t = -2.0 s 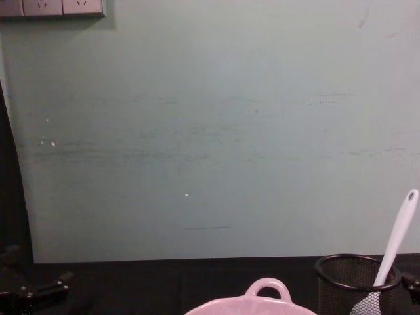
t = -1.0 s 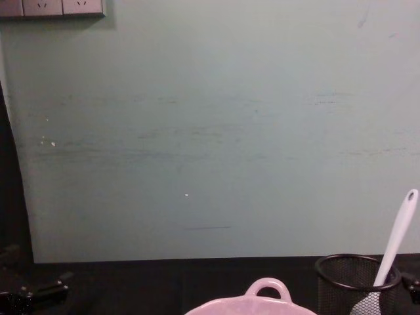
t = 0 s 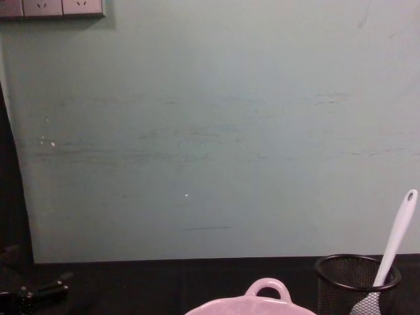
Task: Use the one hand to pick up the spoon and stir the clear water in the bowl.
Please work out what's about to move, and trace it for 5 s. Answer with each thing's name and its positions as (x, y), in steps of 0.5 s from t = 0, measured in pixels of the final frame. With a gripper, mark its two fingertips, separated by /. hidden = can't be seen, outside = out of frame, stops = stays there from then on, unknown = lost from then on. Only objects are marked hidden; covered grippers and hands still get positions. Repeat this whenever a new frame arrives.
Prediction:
white silicone spatula: (385, 269) (385, 269) (385, 269) (385, 269) (385, 269) (383, 258) (374, 232) (365, 206) (359, 180) (357, 170) (358, 170)
robot's right gripper: outside (416, 229)/outside (393, 203)/outside (391, 200)/outside (398, 202)/(418, 212) (404, 208)/(411, 211) (385, 171)/(391, 172) (357, 129)/(363, 128) (350, 96)/(356, 96) (347, 90)/(353, 90) (348, 90)/(353, 90)

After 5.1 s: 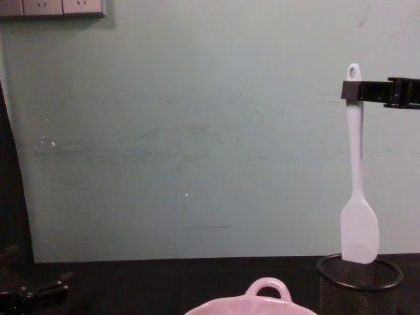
white silicone spatula: (358, 170) (319, 191) (248, 228) (218, 256) (222, 288) (232, 272) (264, 274) (250, 288) (224, 283) (250, 270) (257, 272)
robot's right gripper: (348, 90)/(354, 90) (300, 88)/(306, 88) (215, 136)/(220, 134) (199, 170)/(204, 167) (205, 203)/(210, 200) (216, 195)/(221, 193) (258, 191)/(263, 189) (233, 207)/(237, 204) (201, 197)/(206, 195) (248, 190)/(253, 188) (253, 197)/(258, 195)

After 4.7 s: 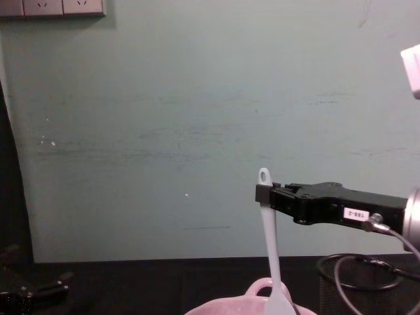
white silicone spatula: (274, 266) (243, 277) (247, 281) (251, 284) (255, 288) (241, 280) (239, 274) (262, 278) (219, 289) (234, 277) (272, 280)
robot's right gripper: (261, 192)/(266, 190) (231, 193)/(236, 192) (217, 195)/(222, 195) (259, 177)/(264, 176) (235, 208)/(240, 206) (198, 201)/(203, 199) (239, 190)/(245, 190) (260, 196)/(265, 196) (208, 205)/(214, 204) (213, 201)/(218, 200) (266, 199)/(271, 198)

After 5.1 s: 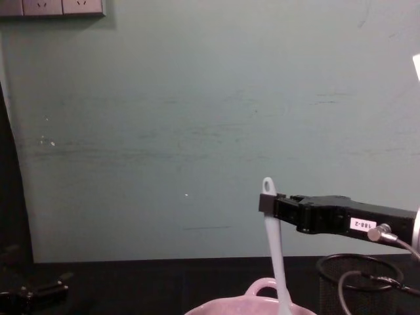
white silicone spatula: (280, 282) (238, 308) (227, 281) (246, 264) (239, 275) (229, 278) (236, 264) (232, 276) (222, 280) (228, 252) (306, 157)
robot's right gripper: (264, 202)/(269, 201) (197, 225)/(203, 222) (185, 199)/(191, 197) (225, 184)/(231, 183) (230, 197)/(235, 195) (175, 204)/(181, 202) (219, 189)/(224, 188) (236, 197)/(242, 196) (201, 197)/(207, 195) (210, 170)/(216, 170) (302, 73)/(308, 74)

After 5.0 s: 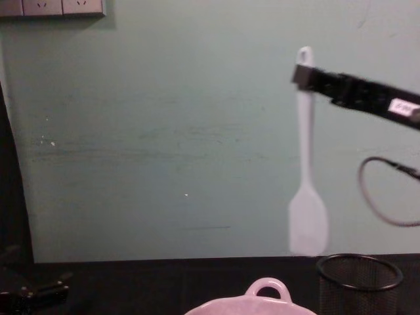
white silicone spatula: (306, 157) (325, 187) (344, 216) (360, 243) (364, 263) (368, 272) stops
robot's right gripper: (302, 73)/(308, 74) (356, 83)/(362, 84) (355, 128)/(360, 129) (361, 170)/(366, 171) (365, 199)/(370, 201) (376, 208)/(397, 218) (384, 224)/outside outside outside outside outside

